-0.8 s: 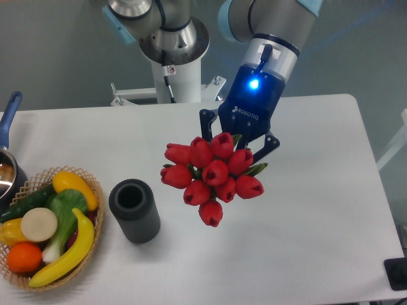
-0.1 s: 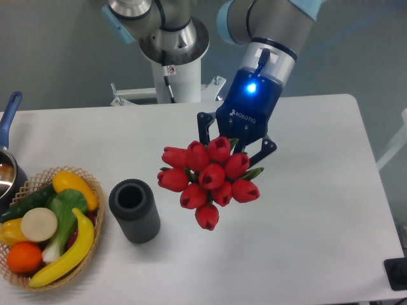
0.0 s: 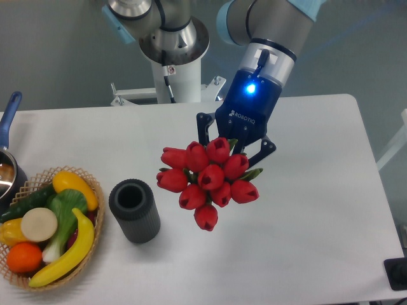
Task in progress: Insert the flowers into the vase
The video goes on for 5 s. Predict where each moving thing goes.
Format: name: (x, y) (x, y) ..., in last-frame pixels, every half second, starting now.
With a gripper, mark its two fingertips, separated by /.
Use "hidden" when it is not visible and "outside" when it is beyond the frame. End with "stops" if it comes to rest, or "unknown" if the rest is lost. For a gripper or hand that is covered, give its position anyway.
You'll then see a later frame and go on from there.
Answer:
red tulip bouquet: (209, 182) (191, 186) (132, 181) (103, 175) (93, 158) (88, 158) (91, 165) (102, 178) (111, 180) (120, 182) (122, 187)
gripper: (220, 189)/(205, 181) (206, 192)/(191, 184) (154, 195)/(141, 185) (118, 198)/(108, 185) (101, 182)/(93, 169) (94, 183)/(87, 170) (96, 185)/(89, 173) (106, 197)/(100, 185) (117, 197)/(110, 186) (122, 197)/(115, 185) (122, 200)/(116, 188)

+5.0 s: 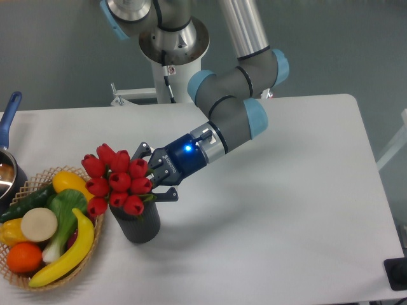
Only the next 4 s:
red tulip bouquet: (122, 187) (124, 190) (128, 189) (133, 187) (130, 186) (127, 186) (118, 185) (116, 181) (114, 177)
gripper: (122, 200)/(116, 188) (125, 204)/(118, 191) (130, 207)/(118, 187) (134, 210)/(118, 181) (140, 211)/(119, 175) (143, 205)/(121, 171) (154, 197)/(131, 167) (213, 167)/(182, 149) (271, 128)/(240, 113)

